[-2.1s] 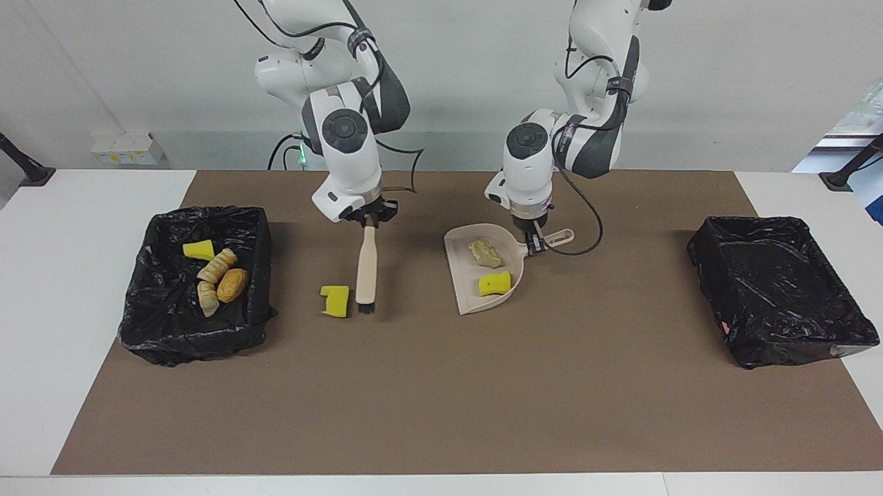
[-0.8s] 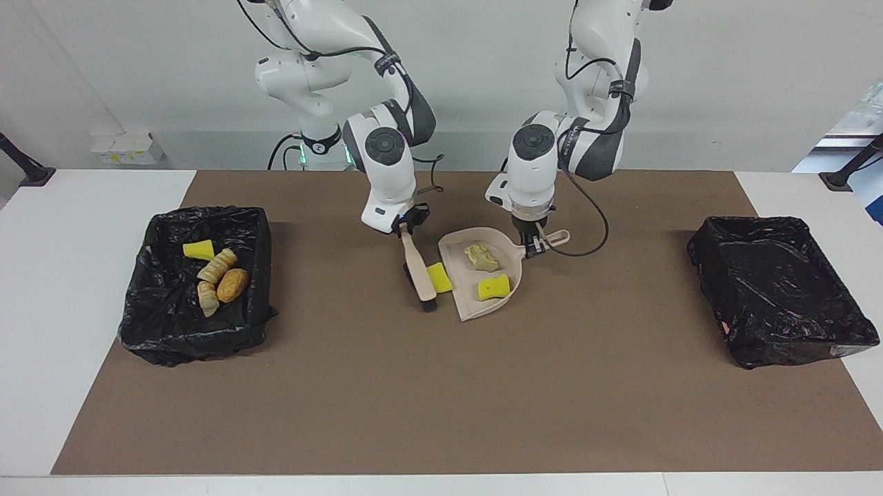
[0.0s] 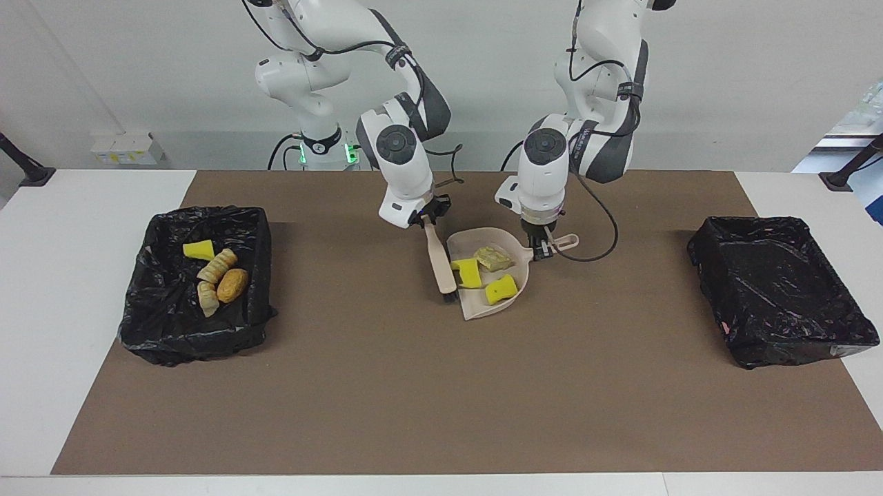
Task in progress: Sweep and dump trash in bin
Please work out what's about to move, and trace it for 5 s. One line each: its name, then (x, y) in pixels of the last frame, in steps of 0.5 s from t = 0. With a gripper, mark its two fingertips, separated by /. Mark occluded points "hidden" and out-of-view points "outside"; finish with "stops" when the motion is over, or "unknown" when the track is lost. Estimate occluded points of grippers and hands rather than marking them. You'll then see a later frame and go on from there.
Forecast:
beige hand brush: (439, 258) (408, 252) (441, 244) (474, 231) (471, 221) (457, 197) (463, 188) (477, 197) stops
beige dustpan: (494, 270) (497, 271) (497, 271) (497, 271) (497, 271) (511, 276) (525, 281) (610, 283) (725, 270) (800, 257) (827, 255)
yellow sponge piece: (468, 273) (433, 266) hidden (477, 278) (470, 284) (480, 288) (490, 290) (577, 291) (697, 276) (771, 264) (786, 266)
yellow sponge piece: (501, 289) (504, 289) (504, 289) (504, 289) (504, 289) (516, 297) (527, 304) (620, 306) (746, 289) (825, 273) (850, 272)
tan food scrap: (493, 258) (497, 259) (497, 259) (498, 259) (498, 259) (510, 265) (523, 271) (606, 272) (719, 256) (794, 241) (816, 240)
left gripper: (422, 225)/(433, 222) (394, 215)/(405, 212) (430, 208)/(441, 205) (463, 193)/(474, 190) (461, 183)/(472, 181) (449, 161)/(461, 161) (455, 156)/(468, 155) (467, 167)/(480, 167) (456, 169)/(490, 169) (404, 185)/(449, 183) (358, 201)/(407, 196)
right gripper: (538, 251)/(544, 260) (541, 252)/(546, 262) (541, 252)/(546, 262) (541, 252)/(546, 262) (541, 252)/(546, 262) (558, 260)/(561, 271) (575, 269)/(578, 280) (671, 264)/(676, 275) (786, 242)/(793, 254) (864, 223)/(868, 235) outside

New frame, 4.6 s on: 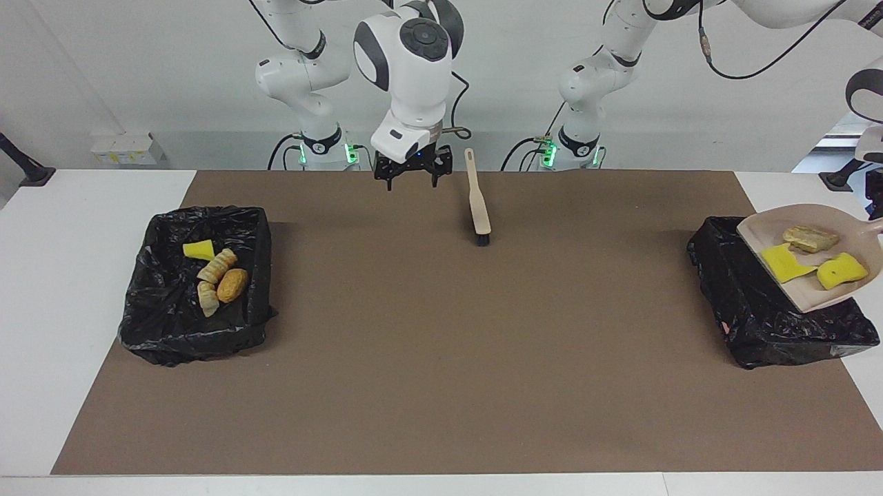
beige dustpan: (815, 255) (830, 255) (834, 257) (855, 238) (850, 231) (834, 227) (739, 253) (655, 279) (578, 297) (523, 317) (508, 327)
yellow sponge piece: (786, 262) (786, 267) (774, 282) (785, 292) stops
yellow sponge piece: (842, 270) (852, 273) (846, 277) (861, 260) (825, 261) (827, 292) stops
tan food scrap: (810, 238) (818, 241) (788, 258) (785, 271) (785, 271) (785, 271) hidden (785, 271) stops
left gripper: (389, 190)/(436, 187) (349, 205)/(398, 198) (252, 216)/(312, 212) (190, 211)/(251, 208) (192, 189)/(247, 192) stops
right gripper: (880, 219)/(882, 231) outside outside outside outside outside (790, 208)/(803, 219) (695, 229)/(708, 237) (603, 248)/(615, 255) (527, 267)/(541, 270) (501, 280)/(525, 281)

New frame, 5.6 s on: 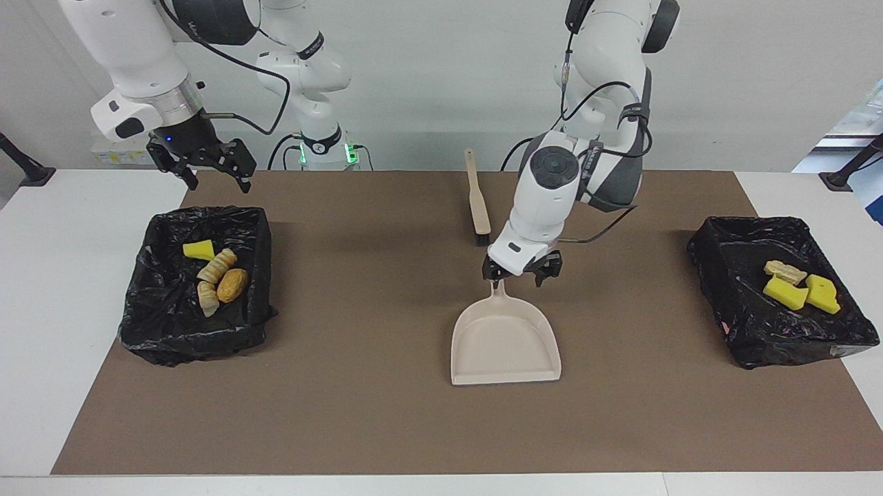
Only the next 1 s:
right gripper: (493, 287)/(539, 287) (574, 250)/(624, 252) (635, 178)/(689, 184)

